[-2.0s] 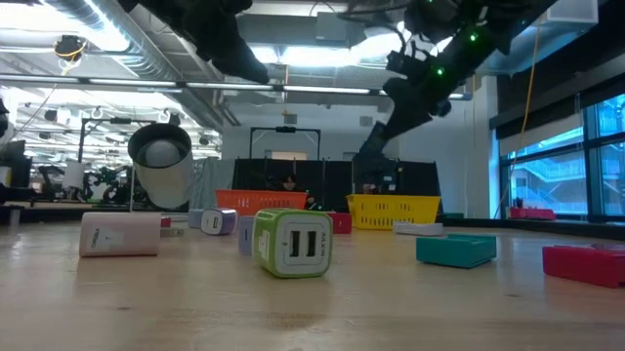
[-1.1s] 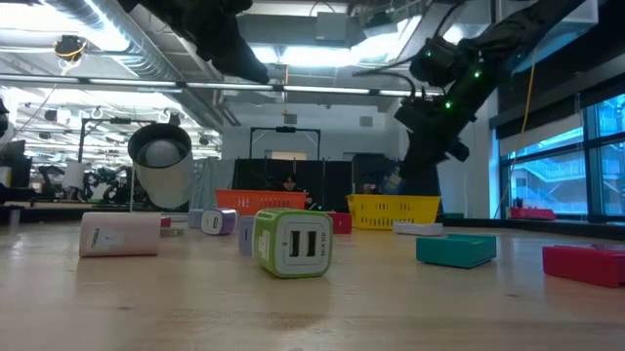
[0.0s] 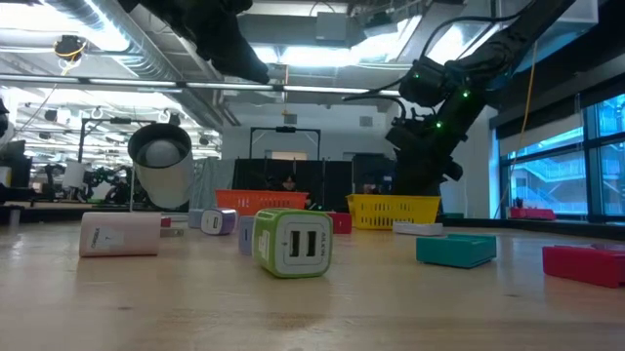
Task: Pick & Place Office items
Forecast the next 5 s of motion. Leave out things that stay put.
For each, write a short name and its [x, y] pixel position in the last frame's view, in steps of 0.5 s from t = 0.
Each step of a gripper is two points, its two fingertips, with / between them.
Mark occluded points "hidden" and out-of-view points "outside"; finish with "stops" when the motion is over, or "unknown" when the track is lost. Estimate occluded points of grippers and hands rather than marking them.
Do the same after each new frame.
robot's right gripper: [390, 195]/[405, 199] [381, 157]/[395, 164] [399, 117]/[412, 126] [411, 117]/[423, 129] [436, 133]/[449, 145] [435, 160]/[449, 169] [417, 188]/[432, 194] [418, 209]/[433, 213] [411, 229]/[427, 232] [412, 221]/[428, 225] [412, 214]/[429, 220]

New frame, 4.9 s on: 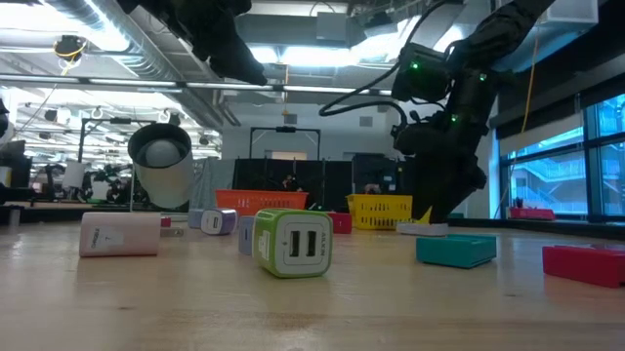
flat white box: [422, 229] [422, 229] [422, 229] [422, 229] [422, 229] [420, 228] [419, 202] [417, 163] [413, 144] [406, 181] [402, 198]
robot's right gripper: [414, 219]/[432, 224] [415, 208]/[431, 211] [416, 209]/[432, 211] [416, 218]/[432, 219] [420, 233]/[438, 236] [427, 239]/[437, 240] [422, 231]/[431, 232] [411, 179]/[420, 183] [401, 141]/[411, 147] [393, 185]/[403, 189] [391, 197]/[401, 201]

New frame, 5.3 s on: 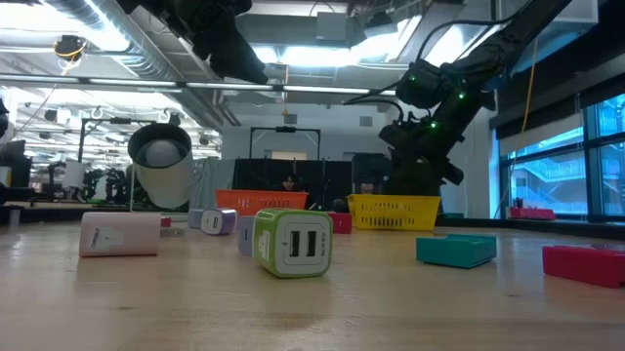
robot's left gripper: [265, 81]/[263, 70] [265, 81]/[263, 70] [264, 83]/[262, 72] [259, 89]/[256, 79] [253, 95]/[251, 84] stops
robot's right gripper: [385, 194]/[403, 202] [384, 181]/[398, 188] [393, 131]/[398, 135] [414, 93]/[416, 99] [452, 80]/[453, 89] [590, 131]/[579, 143] outside outside/[619, 189] outside outside/[619, 235] outside/[617, 270]

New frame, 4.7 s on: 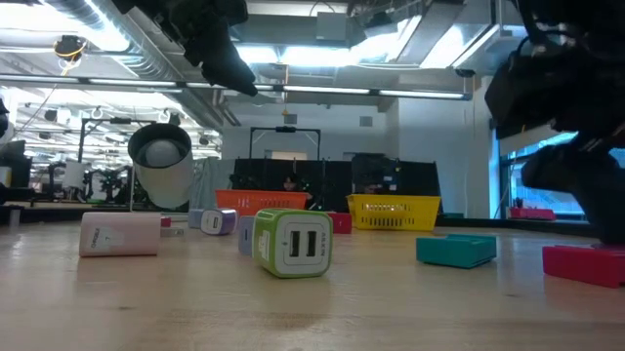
flat red box: [589, 265] [588, 266] [587, 267] [585, 267] [584, 266] [584, 266] [583, 266] [580, 265] [576, 264] [573, 263] [571, 262]
robot's left gripper: [255, 92]/[253, 82] [255, 93]/[253, 82] [255, 117]/[252, 108] [262, 114]/[258, 105] stops
robot's right gripper: outside outside/[612, 275] outside/[622, 278] outside outside outside outside outside outside/[596, 263] outside/[615, 258] outside/[583, 242]

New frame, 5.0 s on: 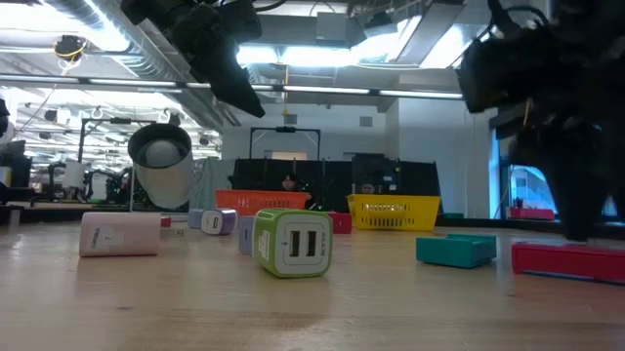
flat red box: [571, 262] [571, 262] [571, 262] [571, 262] [571, 262] [571, 262] [570, 261] [549, 224] [479, 114] [404, 45] [384, 91]
teal box: [456, 251] [456, 251] [456, 251] [456, 251] [456, 251] [456, 251] [456, 251] [431, 248] [425, 248] stops
robot's left gripper: [262, 114]/[257, 105] [262, 114]/[257, 106] [262, 114]/[256, 105] [261, 114]/[255, 105] [260, 114]/[254, 104] [260, 113]/[253, 103] [260, 113]/[253, 102] [261, 112]/[255, 102] [263, 112]/[256, 102] [300, 71]/[300, 62] [280, 68]/[280, 62]
robot's right gripper: outside/[583, 242] [621, 221]/[585, 238] outside/[589, 245] [623, 243]/[576, 241] [611, 238]/[570, 241] outside/[600, 282] [620, 293]/[592, 284] [555, 241]/[539, 237] [478, 115]/[478, 122] [400, 55]/[411, 59] [381, 103]/[391, 107]

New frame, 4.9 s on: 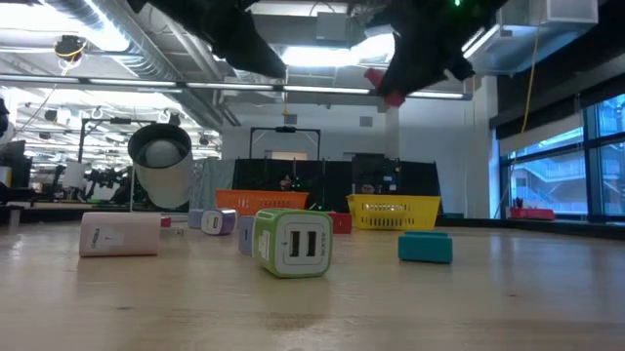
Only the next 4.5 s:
flat red box: [385, 87] [381, 106] [378, 119] [388, 171] [391, 187] hidden hidden hidden hidden hidden
robot's left gripper: [284, 74]/[284, 69] [269, 57]/[268, 50] [266, 64]/[265, 57] [264, 67]/[263, 60] [264, 68]/[262, 61] [261, 71]/[260, 64] [261, 71]/[259, 63] [246, 91]/[244, 84] [216, 119]/[209, 109] [216, 154]/[205, 153]
robot's right gripper: [381, 94]/[391, 98] [376, 113]/[386, 116] [374, 127]/[383, 130] [383, 175]/[393, 177] [390, 195]/[399, 196] [389, 201]/[401, 203] [385, 198]/[401, 200] [376, 131]/[386, 137] [384, 71]/[392, 87] [397, 54]/[403, 73]

